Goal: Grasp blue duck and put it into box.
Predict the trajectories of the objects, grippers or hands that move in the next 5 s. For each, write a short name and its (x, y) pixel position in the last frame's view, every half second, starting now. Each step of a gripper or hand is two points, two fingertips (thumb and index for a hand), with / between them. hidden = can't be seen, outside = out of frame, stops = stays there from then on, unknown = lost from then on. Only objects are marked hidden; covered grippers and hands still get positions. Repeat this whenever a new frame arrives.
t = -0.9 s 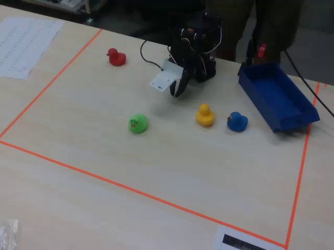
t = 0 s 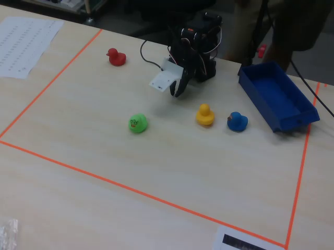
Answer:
human hand on the right: outside outside outside outside (321, 7)/(325, 11) (296, 9)/(300, 12) (289, 8)/(293, 11) (286, 7)/(289, 9) (285, 6)/(288, 8) (287, 6)/(289, 9) (289, 7)/(292, 10)
human hand on the left: (245, 4)/(242, 6) (250, 3)/(247, 6) (250, 3)/(247, 6) (247, 4)/(244, 7) (222, 5)/(219, 7) outside (184, 3)/(181, 5) outside outside outside (187, 4)/(185, 7)
gripper: (174, 97)/(175, 97) (174, 97)/(175, 97) (174, 97)/(175, 97) (174, 97)/(175, 97) (174, 97)/(175, 97) (174, 97)/(175, 97) (178, 98)/(179, 99) (178, 83)/(192, 87) (215, 93)/(236, 96) (228, 110)/(249, 112) (230, 117)/(249, 119)

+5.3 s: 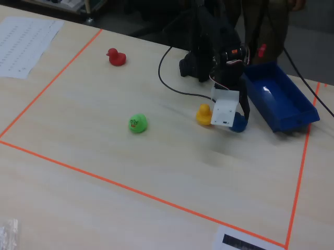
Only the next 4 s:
blue rubber duck: (237, 122) hidden hidden (282, 83) (278, 92) (275, 98) stops
human hand on the right: (290, 7)/(293, 11) (290, 8)/(293, 11) (290, 8)/(292, 11) (290, 7)/(292, 11) (289, 7)/(292, 10) (293, 10)/(297, 13) (302, 16)/(306, 20) (310, 26)/(314, 29) (295, 25)/(300, 29)
human hand on the left: (188, 5)/(185, 8) outside outside outside outside outside outside (216, 5)/(213, 10) (206, 5)/(202, 8)
gripper: (229, 120)/(244, 121) (234, 112)/(237, 112) (255, 87)/(259, 87) (277, 80)/(281, 80) (270, 86)/(289, 87) (225, 89)/(225, 89) (181, 87)/(181, 87) (180, 103)/(180, 103) (182, 100)/(182, 100)

